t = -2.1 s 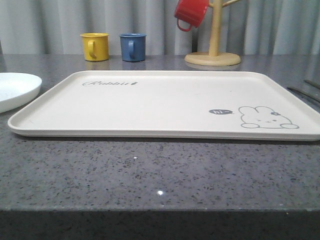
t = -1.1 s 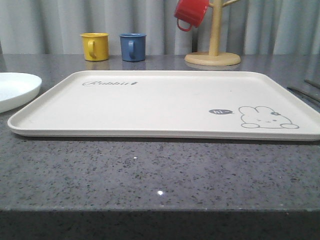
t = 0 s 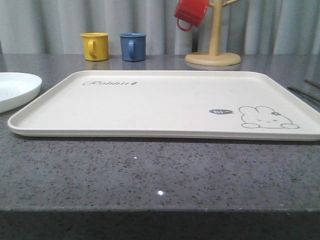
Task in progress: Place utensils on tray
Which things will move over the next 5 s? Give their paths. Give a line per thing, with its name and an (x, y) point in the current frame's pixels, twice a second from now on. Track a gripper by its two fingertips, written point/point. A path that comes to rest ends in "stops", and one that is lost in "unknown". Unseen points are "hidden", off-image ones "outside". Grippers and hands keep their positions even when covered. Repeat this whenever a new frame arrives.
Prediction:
white round plate: (10, 91) (10, 91) (10, 91) (10, 91) (10, 91) (12, 91) (14, 90) (23, 56) (59, 54) (105, 90) (113, 101)
robot's left gripper: outside outside outside outside outside outside outside outside (8, 29)/(8, 29) (68, 84)/(68, 83) (62, 81)/(82, 74)

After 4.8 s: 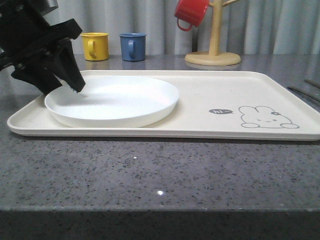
metal fork: (309, 95) (309, 95) (309, 95) (309, 95) (309, 95) (309, 95) (309, 95) (309, 95) (309, 96) (309, 91) (279, 60)
robot's left gripper: (65, 88)/(81, 83) (56, 14)/(77, 7) outside outside outside stops
robot's right gripper: outside outside outside outside outside outside outside outside outside outside (310, 36)/(315, 36)

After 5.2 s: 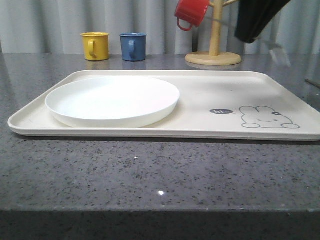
metal fork: (256, 39) (221, 94) (211, 107) (207, 107) stops
pair of metal chopsticks: (314, 85) (314, 85) (314, 85) (314, 85) (314, 85) (314, 84) (295, 80) (276, 76) (257, 71) (249, 93) (245, 105)
robot's right gripper: (250, 31)/(255, 32) (217, 87)/(222, 87) (209, 100)/(214, 100) (217, 75)/(230, 76) outside outside outside outside (267, 69)/(278, 72) (253, 84)/(264, 87) (247, 106)/(261, 110)

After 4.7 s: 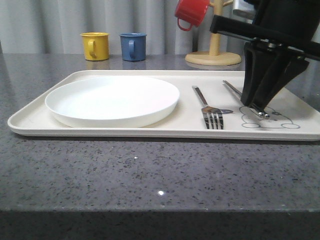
pair of metal chopsticks: (246, 100) (245, 107) stops
metal spoon: hidden hidden hidden hidden hidden hidden (308, 50) (291, 88) (284, 107) stops
robot's right gripper: (251, 96)/(262, 99) (242, 104)/(264, 110) (310, 34)/outside outside outside outside outside (277, 86)/(282, 88) (277, 99)/(296, 104) outside outside

